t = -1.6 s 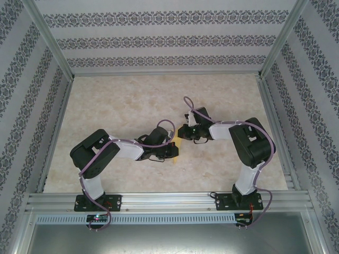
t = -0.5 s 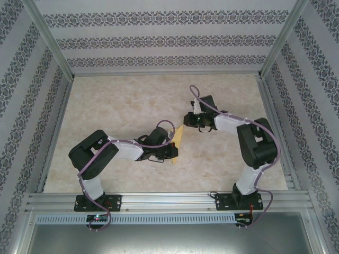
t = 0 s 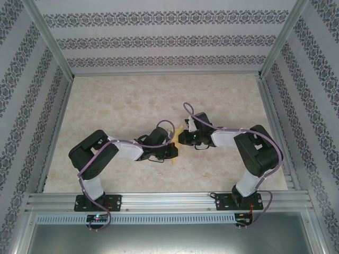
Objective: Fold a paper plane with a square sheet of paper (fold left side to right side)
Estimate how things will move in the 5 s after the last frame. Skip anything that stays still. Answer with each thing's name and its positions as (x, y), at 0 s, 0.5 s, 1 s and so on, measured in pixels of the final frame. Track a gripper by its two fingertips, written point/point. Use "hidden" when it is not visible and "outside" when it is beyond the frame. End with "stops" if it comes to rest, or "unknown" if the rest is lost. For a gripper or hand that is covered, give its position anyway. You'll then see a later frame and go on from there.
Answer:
robot's left gripper: (177, 155)/(178, 154) (177, 154)/(178, 154) (177, 152)/(177, 152) (177, 152)/(177, 152) (177, 153)/(177, 153) (177, 154)/(177, 154) (177, 152)/(179, 152) (177, 158)/(179, 158) (176, 161)/(177, 161) (175, 162)/(177, 162) (174, 165)/(175, 165)
robot's right gripper: (179, 140)/(179, 140) (179, 137)/(179, 137) (179, 133)/(180, 133) (182, 125)/(182, 126) (186, 119)/(187, 119) (176, 135)/(176, 135) stops

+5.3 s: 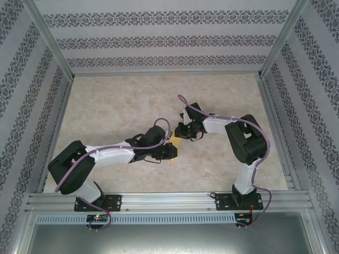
yellow paper plane: (174, 141) (174, 141) (174, 141) (175, 140) (175, 140) (174, 140) (171, 138) (173, 143) (184, 149) stops
robot's left gripper: (176, 154)/(177, 154) (176, 156)/(178, 156) (176, 159)/(177, 159) (173, 163)/(174, 163) (150, 138)/(157, 138) (147, 137)/(154, 137) (145, 137)/(152, 137) (137, 135)/(145, 134) (136, 136)/(145, 135) (135, 137)/(146, 135) (133, 137)/(148, 135)
robot's right gripper: (176, 136)/(177, 136) (176, 136)/(177, 136) (176, 137)/(176, 137) (176, 133)/(178, 134) (175, 122)/(186, 122) (175, 141)/(185, 140) (178, 136)/(178, 136) (180, 144)/(180, 144) (195, 143)/(202, 142) (185, 153)/(195, 151) (183, 157)/(191, 156)

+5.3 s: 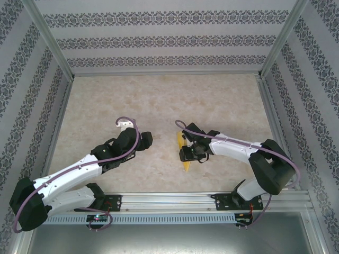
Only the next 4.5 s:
yellow paper plane: (185, 149) (183, 136) (181, 124) (180, 116) stops
robot's left gripper: (133, 137)/(148, 135) (134, 137)/(150, 136) (141, 136)/(158, 139) (141, 136)/(159, 140) (139, 137)/(157, 140) (134, 134)/(152, 136) (105, 119)/(127, 116) (91, 126)/(111, 124) (96, 124)/(115, 123) (97, 119)/(115, 118)
robot's right gripper: (183, 158)/(189, 158) (182, 148)/(183, 148) (179, 120)/(179, 120) (180, 124)/(181, 124) (179, 125)/(183, 125) (179, 123)/(188, 122) (207, 119)/(227, 119) (226, 125)/(245, 129) (222, 119)/(240, 121) (221, 115)/(239, 116)

